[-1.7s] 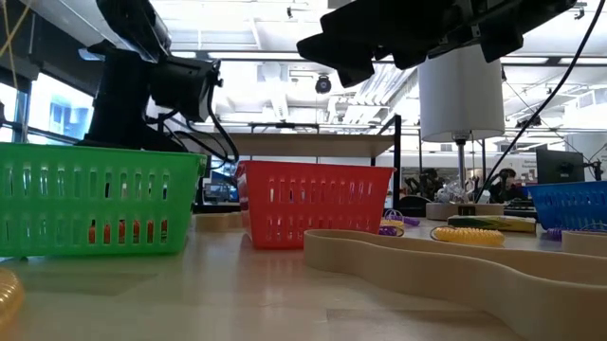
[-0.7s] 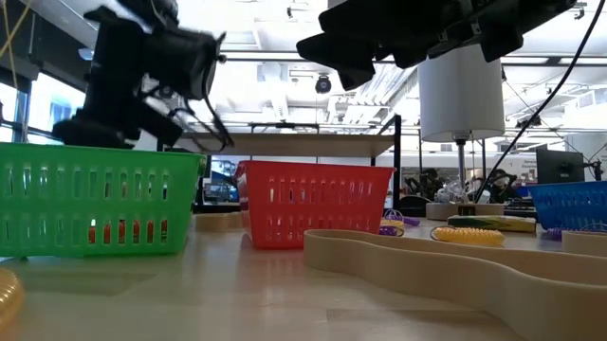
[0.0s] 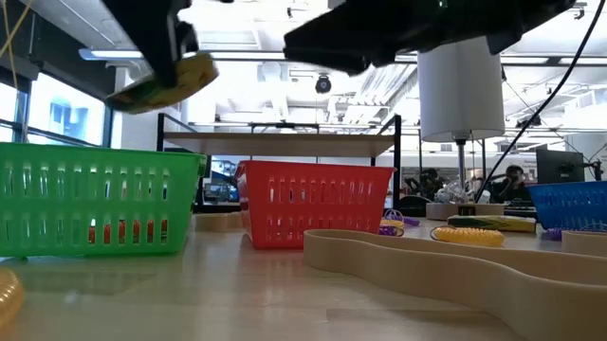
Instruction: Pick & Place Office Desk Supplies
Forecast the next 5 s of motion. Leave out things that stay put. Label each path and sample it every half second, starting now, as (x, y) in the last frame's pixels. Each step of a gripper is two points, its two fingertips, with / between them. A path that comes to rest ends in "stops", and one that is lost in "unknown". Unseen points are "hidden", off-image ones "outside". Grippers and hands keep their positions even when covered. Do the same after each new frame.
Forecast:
yellow and green crayon box: (163, 84) (192, 71) (224, 57) (252, 74) (261, 76) (264, 73) (267, 71) (267, 71) (268, 73) (278, 92) (296, 120)
robot's left gripper: (187, 96)/(182, 88) (224, 77)/(221, 66) (240, 69)/(238, 58) (269, 85)/(268, 77) (274, 83)/(274, 75) (276, 81)/(276, 73) (277, 81)/(277, 72) (277, 81)/(276, 73) (277, 81)/(277, 72) (280, 80)/(277, 69) (274, 84)/(271, 74)
robot's right gripper: (287, 36)/(285, 49) (286, 19)/(284, 35) (281, 21)/(282, 50) (281, 16)/(279, 50) (283, 34)/(281, 63) (287, 48)/(283, 71) (286, 49)/(283, 64) (286, 50)/(283, 60) (286, 49)/(283, 59) (291, 61)/(286, 70) (299, 102)/(302, 108)

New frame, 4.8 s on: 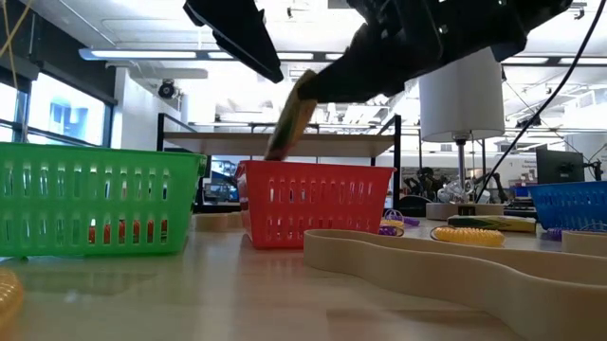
yellow and green crayon box: (292, 117) (301, 126) (309, 135) (315, 168) (322, 186) (322, 186) hidden hidden hidden hidden hidden
robot's left gripper: (278, 81)/(275, 70) (272, 85)/(268, 76) (269, 86)/(265, 76) (267, 84)/(262, 73) (266, 84)/(263, 73) (260, 86)/(254, 75) (260, 86)/(254, 75) (257, 88)/(253, 76) (235, 97)/(228, 86) (234, 78)/(222, 57) (244, 67)/(227, 47)
robot's right gripper: (299, 95)/(299, 100) (299, 106)/(303, 113) (307, 114)/(315, 122) (305, 122)/(315, 132) (294, 98)/(306, 115) (343, 137)/(357, 144) (320, 151)/(328, 154) (321, 137)/(325, 140) (396, 143)/(399, 148) (463, 209)/(458, 212) (463, 230)/(457, 230)

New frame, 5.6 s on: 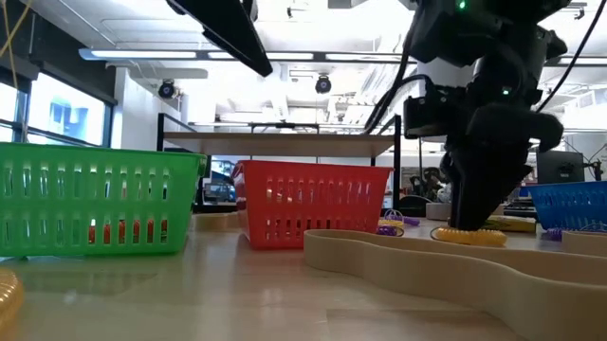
orange spiral coil keychain: (469, 237) (464, 225) (458, 212) (434, 165) (398, 93) (382, 63) (378, 62) (372, 64) (357, 64) (279, 46) (161, 56)
robot's left gripper: (268, 73)/(259, 59) (293, 75)/(286, 64) (310, 101)/(305, 96) (342, 85)/(342, 69) (368, 71)/(373, 48) (376, 91)/(382, 72) (378, 87)/(383, 73) (378, 84)/(378, 83) (375, 87)/(375, 86) (299, 54)/(298, 52) (131, 86)/(128, 83)
robot's right gripper: (465, 240)/(459, 239) (463, 257)/(458, 254) (460, 234)/(460, 234) (424, 132)/(424, 132) (392, 59)/(392, 58) (385, 45)/(385, 45) (384, 44)/(384, 44) (383, 45)/(382, 44) (397, 60)/(392, 58) (415, 87)/(409, 87) (414, 86)/(408, 87)

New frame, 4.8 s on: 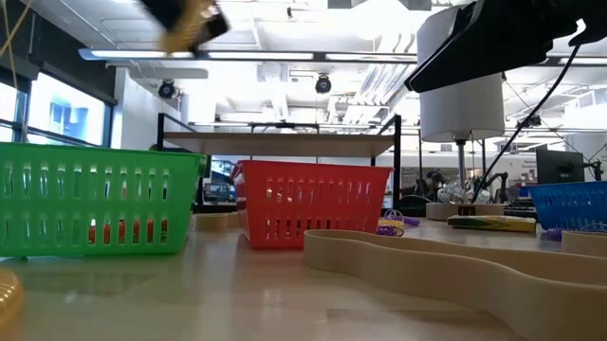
orange spiral coil keychain: (188, 21) (120, 109) (132, 149) (147, 152) (142, 176) (138, 194) hidden hidden hidden hidden hidden
robot's left gripper: (187, 60)/(185, 58) (133, 142)/(130, 141) (133, 170)/(129, 168) (145, 169)/(141, 168) (153, 170)/(145, 167) (173, 158)/(159, 153) (211, 95)/(205, 84) (248, 65)/(242, 50) (259, 69)/(253, 55) (263, 65)/(256, 51) (264, 63)/(258, 49)
robot's right gripper: (414, 87)/(409, 88) (416, 87)/(410, 90) (413, 92)/(407, 95) (411, 100)/(405, 104) (413, 102)/(406, 106) (439, 70)/(422, 87) outside/(590, 166) outside/(571, 198) outside/(564, 222) (600, 231)/(558, 231) (586, 274)/(545, 264)

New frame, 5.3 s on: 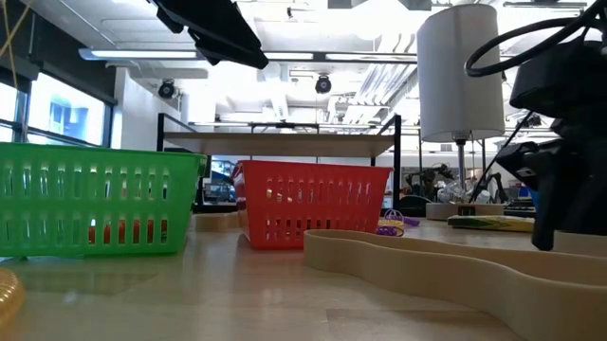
wide tan rubber band: (589, 244) (587, 242) (574, 149) (574, 129) (577, 120) (579, 71) (578, 125) (579, 125) (581, 126) (585, 134) (588, 136)
robot's left gripper: (264, 63)/(258, 49) (264, 63)/(258, 49) (264, 63)/(258, 49) (264, 63)/(258, 49) (268, 68)/(264, 56) (268, 69)/(264, 56) (268, 69)/(264, 56) (268, 69)/(264, 56) (263, 78)/(258, 66) stops
robot's right gripper: (568, 270)/(550, 266) (561, 241)/(560, 241) (526, 129)/(525, 129) (522, 77)/(522, 77) (543, 65)/(543, 65) (539, 35)/(539, 35) (556, 83)/(556, 83) (567, 94)/(567, 94) (573, 88)/(573, 88) (589, 98)/(589, 98) (587, 102)/(587, 102)

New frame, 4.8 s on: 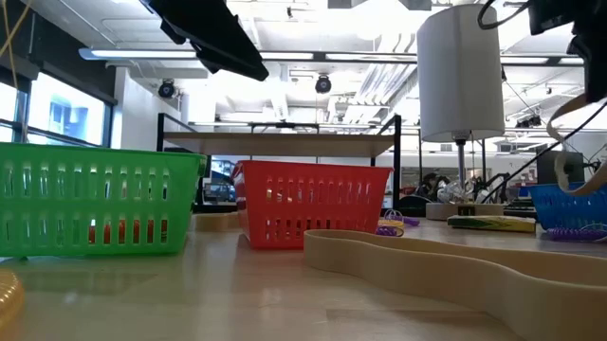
wide tan rubber band: (587, 144) (589, 125) (596, 138) (603, 152) (604, 176) hidden (603, 180) hidden hidden hidden hidden
robot's right gripper: (594, 103)/(594, 103) (582, 100)/(582, 100) (601, 105)/(601, 105) outside outside outside outside (594, 186)/(594, 186) outside outside outside

